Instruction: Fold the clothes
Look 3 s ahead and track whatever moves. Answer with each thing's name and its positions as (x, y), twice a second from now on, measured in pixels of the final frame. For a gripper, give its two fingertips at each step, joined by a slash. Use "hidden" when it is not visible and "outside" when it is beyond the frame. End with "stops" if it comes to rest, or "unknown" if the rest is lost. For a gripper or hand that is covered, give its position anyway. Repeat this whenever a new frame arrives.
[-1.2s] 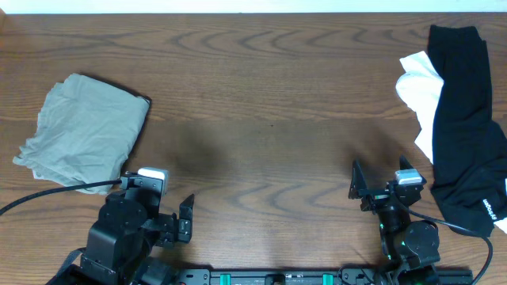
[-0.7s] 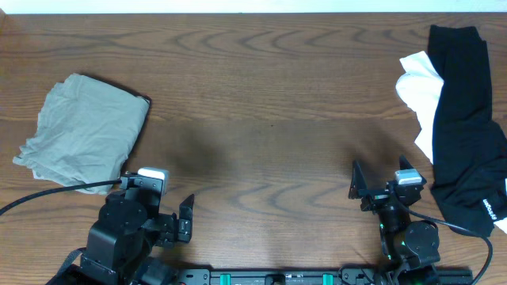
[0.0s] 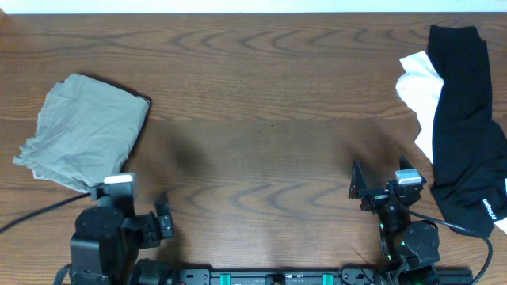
robot's left gripper: (119, 197)/(168, 195) (118, 188)/(162, 180) (123, 159)/(166, 153) (132, 163)/(173, 158) stops

